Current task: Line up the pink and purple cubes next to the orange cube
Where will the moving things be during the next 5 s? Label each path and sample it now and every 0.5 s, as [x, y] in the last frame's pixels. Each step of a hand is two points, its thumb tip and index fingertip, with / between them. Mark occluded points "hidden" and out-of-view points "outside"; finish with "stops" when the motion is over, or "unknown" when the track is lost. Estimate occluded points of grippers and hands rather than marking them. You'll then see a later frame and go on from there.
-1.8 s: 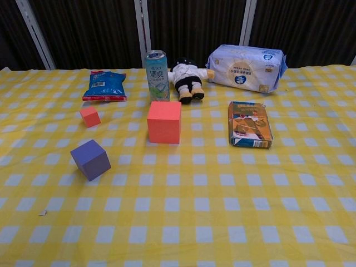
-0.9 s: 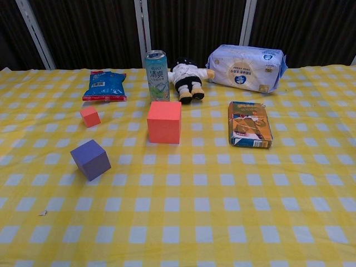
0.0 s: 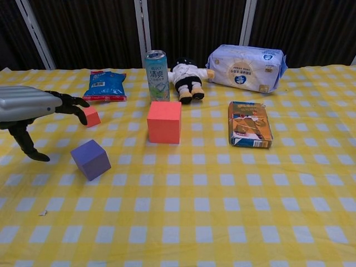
purple cube: [91, 160] [91, 160] [89, 138] [108, 128] [125, 120] [133, 123] [135, 124] [138, 123] stops
robot hand: [49, 160]/[86, 124] [76, 166]/[103, 139] [79, 145]/[95, 122] [100, 134]/[109, 113] [119, 126]/[122, 106] [127, 129]/[130, 108] [131, 130]/[132, 110] [134, 129]/[135, 109] [136, 128]/[137, 108] [125, 131]/[129, 109] [108, 130]/[114, 106]

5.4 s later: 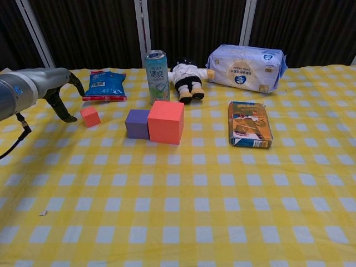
small pink cube: [90, 116] [90, 116] [90, 116] [90, 116] [91, 118] [94, 114] [98, 110] [108, 118] [110, 120] [113, 123] [114, 125]
robot hand: [76, 120]/[83, 96] [76, 121]/[83, 99] [80, 123]/[87, 104] [84, 122]/[88, 107] [85, 124]/[89, 108] [88, 119]/[93, 105] [92, 111]/[98, 101] [102, 118]/[111, 108] [104, 120]/[114, 110] [106, 125]/[116, 113] [99, 125]/[109, 111]

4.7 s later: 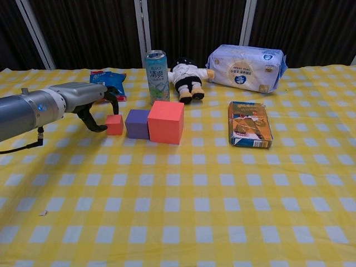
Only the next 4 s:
small pink cube: [114, 125] [114, 125] [114, 125] [115, 125] [121, 125] [123, 125] stops
robot hand: [107, 127]/[116, 114] [93, 124]/[105, 109] [88, 132]/[102, 115] [93, 140]/[106, 122] [101, 142]/[113, 122] [103, 144]/[115, 125] [105, 145]/[118, 126] [99, 144]/[111, 125] [57, 135]/[73, 91]

